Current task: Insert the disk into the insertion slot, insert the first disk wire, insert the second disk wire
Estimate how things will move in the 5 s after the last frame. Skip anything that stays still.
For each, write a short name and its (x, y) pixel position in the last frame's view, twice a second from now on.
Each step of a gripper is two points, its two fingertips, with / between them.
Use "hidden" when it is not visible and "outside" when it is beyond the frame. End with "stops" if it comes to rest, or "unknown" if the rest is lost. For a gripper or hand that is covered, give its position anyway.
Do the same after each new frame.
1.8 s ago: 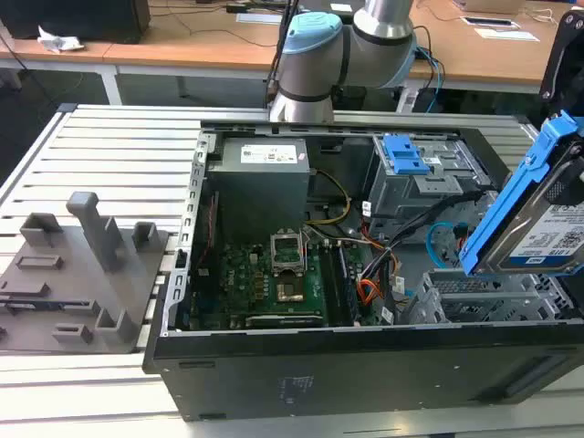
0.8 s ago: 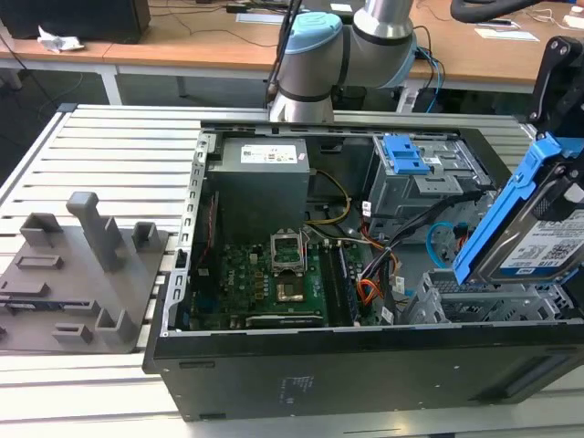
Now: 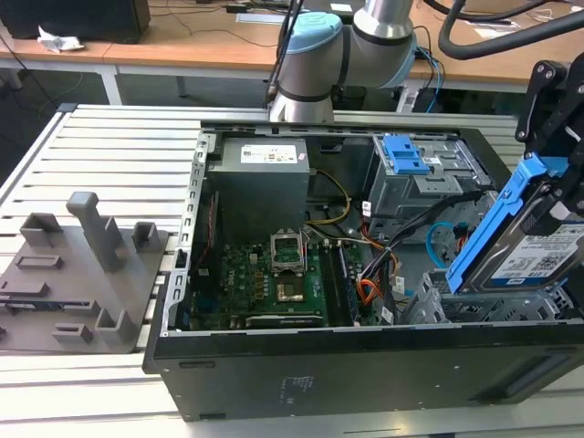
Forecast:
hard disk in blue caddy: (538, 229) (535, 228) (531, 227) (527, 226) (523, 224) (520, 224) (516, 227) (512, 233) (509, 239) (502, 250) (477, 289)
gripper: (517, 199)/(533, 224) (510, 208)/(526, 233) (506, 207)/(522, 231) (504, 198)/(519, 221) (499, 195)/(514, 217) (495, 197)/(509, 219) (492, 201)/(506, 223) (487, 208)/(500, 231) (482, 215)/(495, 238) (480, 219)/(492, 241) (480, 219)/(492, 241)

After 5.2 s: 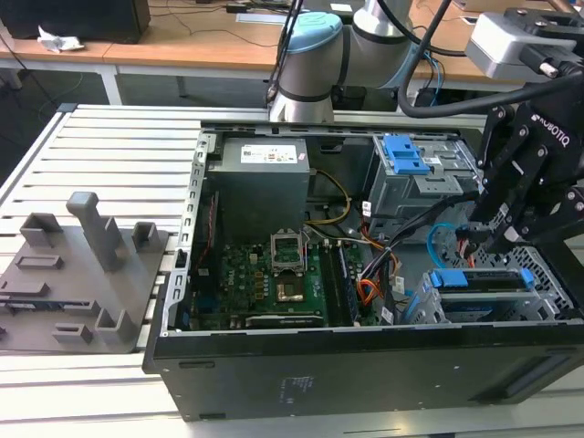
gripper: (478, 216)/(494, 244) (481, 222)/(490, 239) (486, 230)/(486, 231) (492, 234)/(492, 234) (486, 245)/(486, 246) (483, 258)/(483, 259) (479, 264)/(479, 265) (479, 265)/(479, 265) (479, 265)/(479, 265) (475, 257)/(483, 273) (468, 240)/(478, 260)

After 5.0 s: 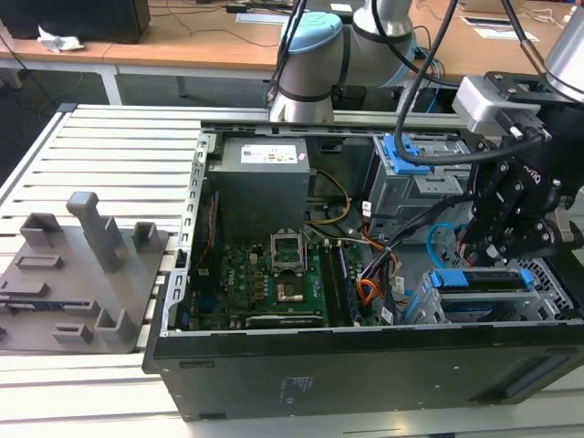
red and orange power cable: (464, 252) (464, 252) (464, 252) (464, 252) (464, 252) (464, 252) (466, 250) (470, 253) (476, 258) stops
gripper: (468, 240)/(478, 260) (478, 232)/(488, 252) (476, 222)/(486, 240) (473, 222)/(483, 240) (473, 226)/(483, 243) (475, 231)/(480, 239) (479, 232)/(481, 237) (486, 242)/(489, 247) (494, 258)/(497, 263) (497, 260)/(500, 265) (498, 261)/(501, 267)

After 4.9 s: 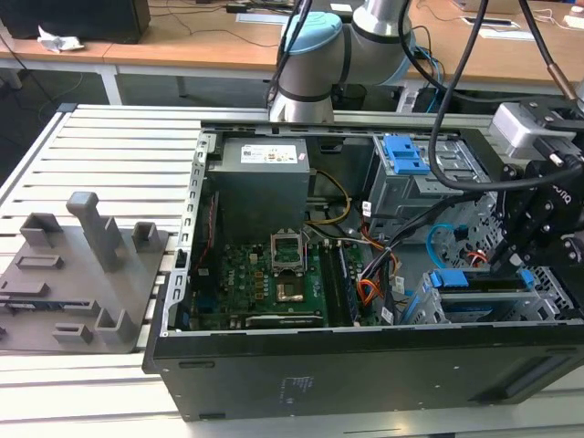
gripper: (498, 261)/(501, 266) (497, 263)/(500, 268) (499, 263)/(502, 268) (499, 264)/(502, 270) (498, 265)/(501, 270) (497, 262)/(503, 273) (507, 247)/(514, 258) (518, 240)/(518, 240) (509, 240)/(509, 240) (504, 240)/(504, 240) (504, 240)/(504, 240)

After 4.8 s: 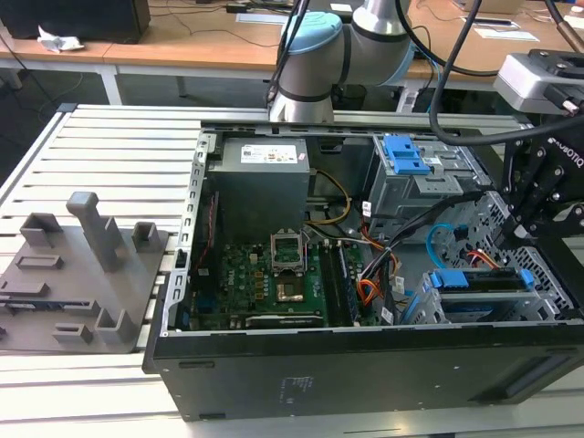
gripper: (504, 240)/(504, 240) (504, 240)/(504, 240) (503, 240)/(504, 241) (499, 233)/(508, 248) (492, 221)/(501, 235) (486, 216)/(496, 230) (478, 216)/(488, 230) (459, 218)/(468, 232) (454, 223)/(464, 236) (453, 225)/(464, 239) (455, 228)/(461, 236)

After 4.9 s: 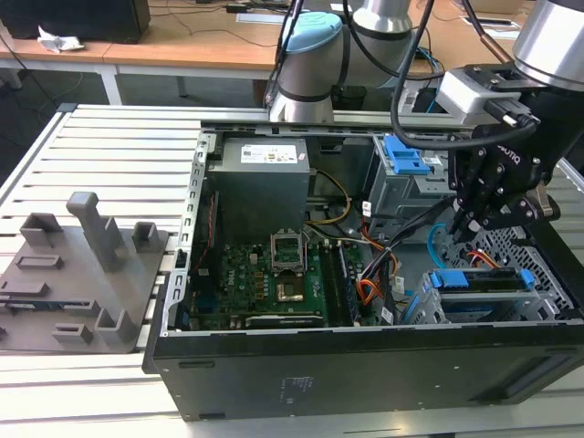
blue SATA cable: (443, 242) (443, 244) (443, 246) (446, 248) (450, 250) (454, 252) (455, 252) stops
gripper: (455, 228)/(461, 236) (457, 230)/(460, 234) (459, 236)/(463, 240) (466, 249)/(469, 253) (476, 255)/(480, 260) (481, 260)/(484, 265) (480, 260)/(483, 265) (483, 260)/(486, 264) (483, 262)/(486, 267) (483, 266)/(485, 271) (482, 268)/(484, 272)

